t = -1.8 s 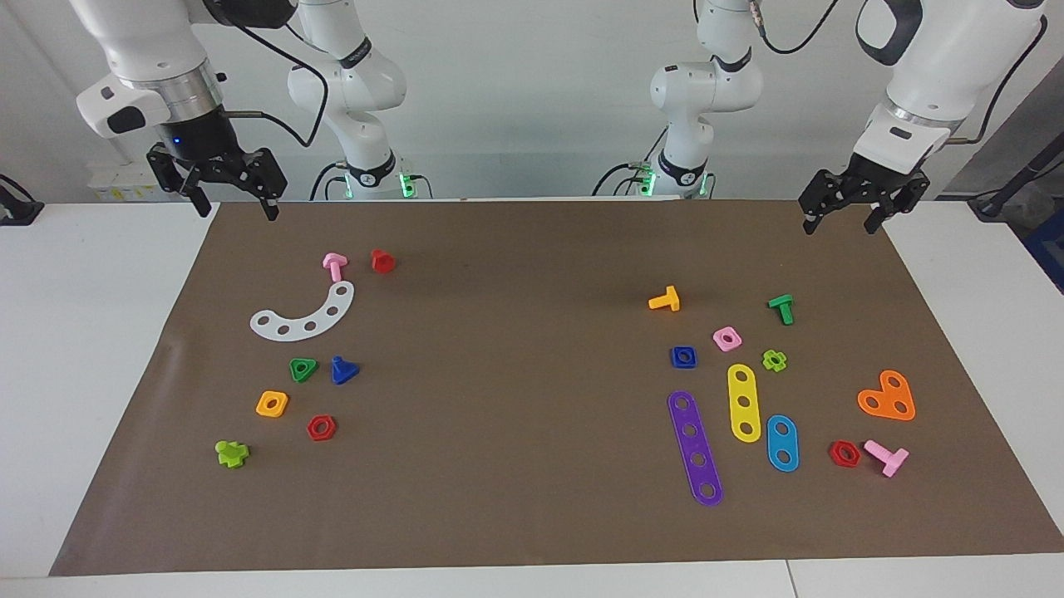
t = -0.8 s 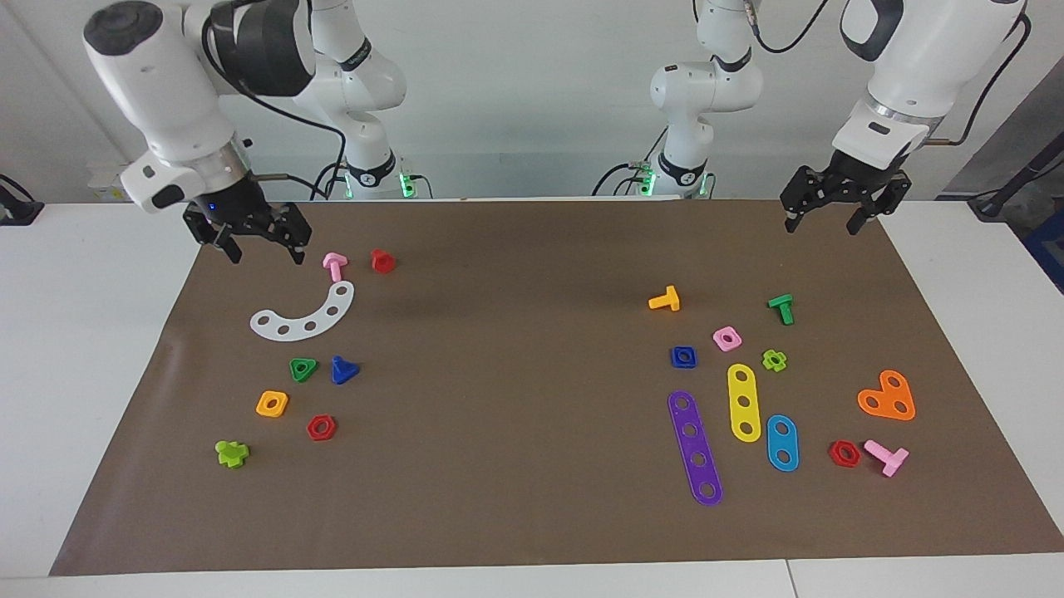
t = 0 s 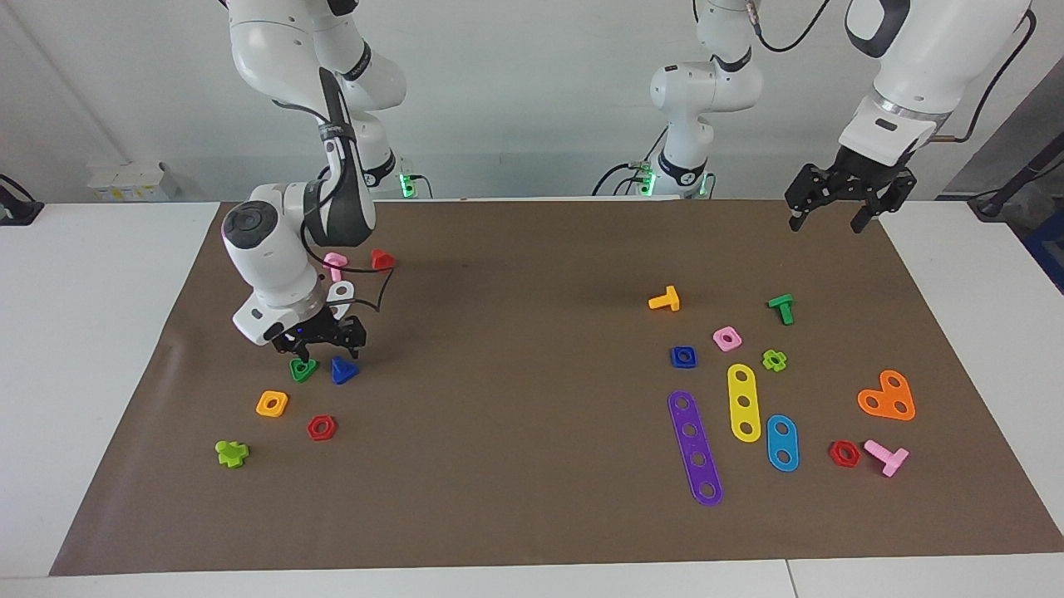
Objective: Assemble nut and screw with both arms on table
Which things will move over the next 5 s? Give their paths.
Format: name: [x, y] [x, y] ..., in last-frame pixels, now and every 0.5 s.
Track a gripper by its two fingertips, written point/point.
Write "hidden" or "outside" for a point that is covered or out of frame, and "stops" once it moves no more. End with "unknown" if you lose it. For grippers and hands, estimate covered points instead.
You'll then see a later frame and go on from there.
blue triangular-head screw: [344, 370] [344, 370] [344, 370] [345, 371] [363, 369] [419, 358] [475, 347] [537, 346] [545, 358] stops
robot's left gripper: [799, 226]/[857, 227] [797, 218]/[855, 219] [797, 220]/[854, 221] [797, 222]/[854, 223] [791, 229]/[848, 230] [790, 231]/[846, 232] [785, 229]/[842, 231] [777, 231]/[832, 232] [759, 233]/[813, 234] [744, 248]/[798, 248] [712, 308]/[761, 307]
robot's right gripper: [308, 359]/[353, 356] [320, 370]/[351, 368] [334, 374]/[356, 371] [333, 374]/[353, 372] [338, 374]/[347, 373] [350, 366]/[360, 366] [458, 346]/[468, 347] [533, 347]/[542, 348] [539, 357]/[553, 358] [498, 350]/[545, 358] [353, 328]/[407, 335]

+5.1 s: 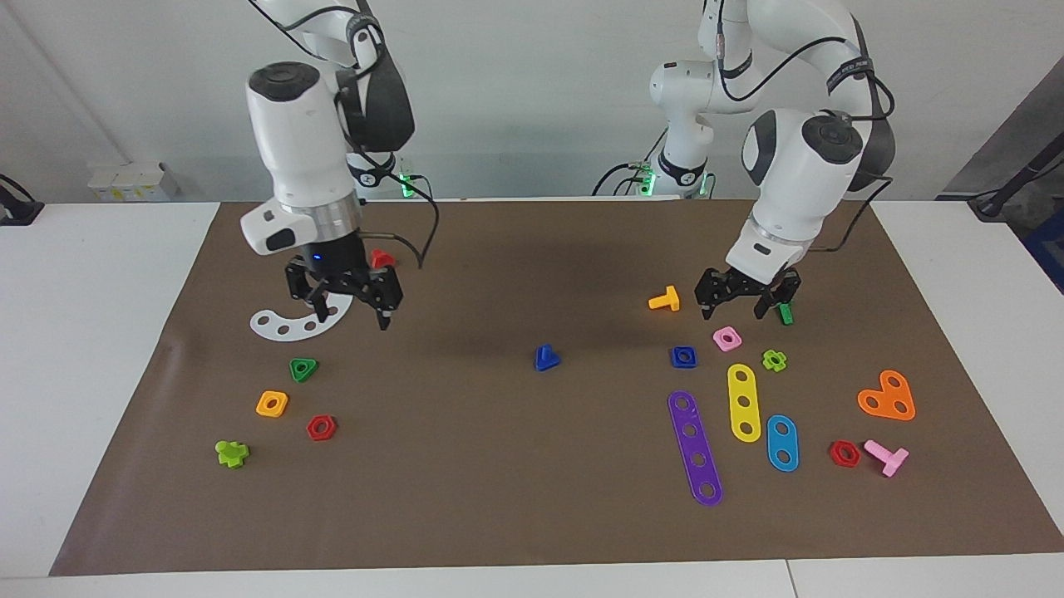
robot's left gripper: [710, 315]/[758, 314] [680, 332]/[724, 333] [667, 351]/[709, 352] [668, 358]/[707, 358] [667, 359]/[703, 360] [667, 359]/[702, 359] [669, 357]/[702, 358] stops
robot's right gripper: [329, 320]/[386, 327] [231, 233]/[291, 238] [220, 210]/[282, 211] [231, 213]/[290, 214] [223, 210]/[284, 212] [222, 203]/[284, 205] stops

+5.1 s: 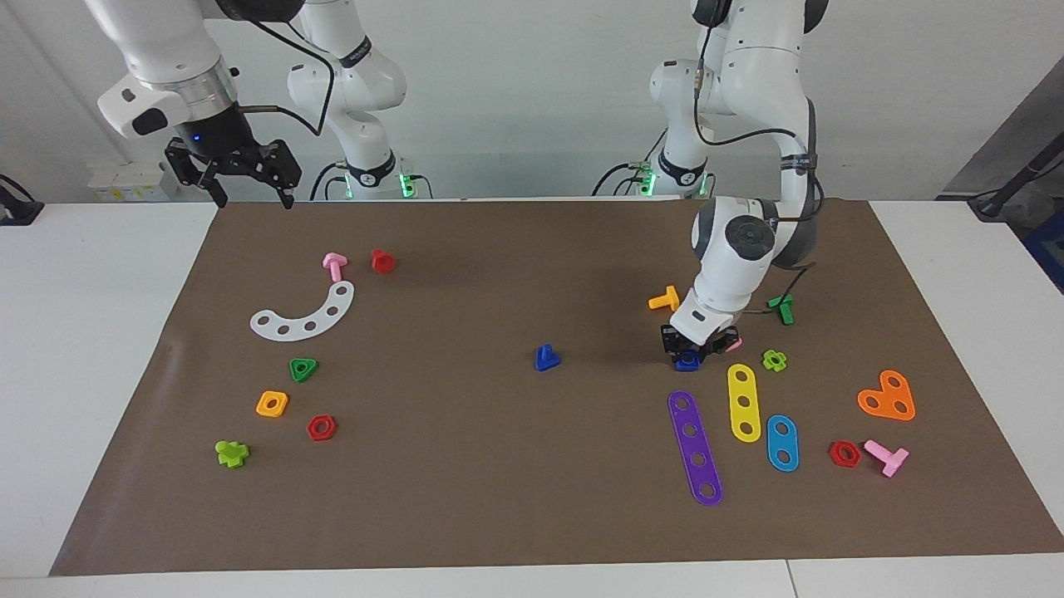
blue square nut: [687, 360] [664, 355] [612, 345] [578, 345] [559, 344] [553, 345] stops
robot's left gripper: [676, 360]/[698, 360] [662, 358]/[685, 357] [596, 343]/[620, 342] [564, 346]/[588, 345] [546, 346]/[570, 345] stops

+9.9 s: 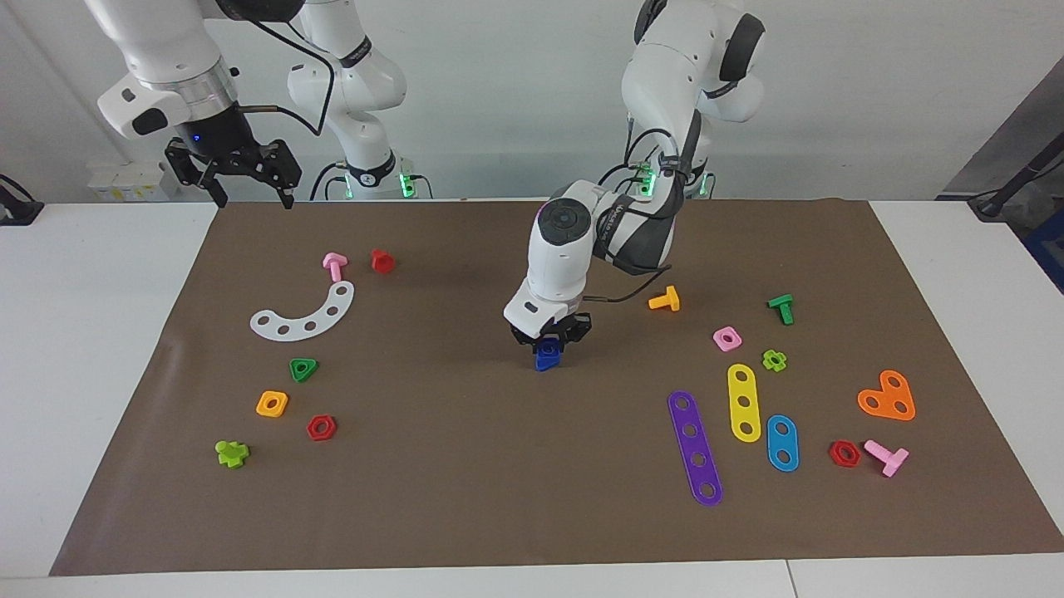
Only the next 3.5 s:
robot's left gripper: [535, 351]/[558, 349] [537, 350]/[560, 349] [539, 354]/[561, 353] [528, 355]/[570, 352] [569, 340]/[619, 334] [723, 284]/[776, 276] [791, 222]/[843, 215] [799, 212]/[854, 209]

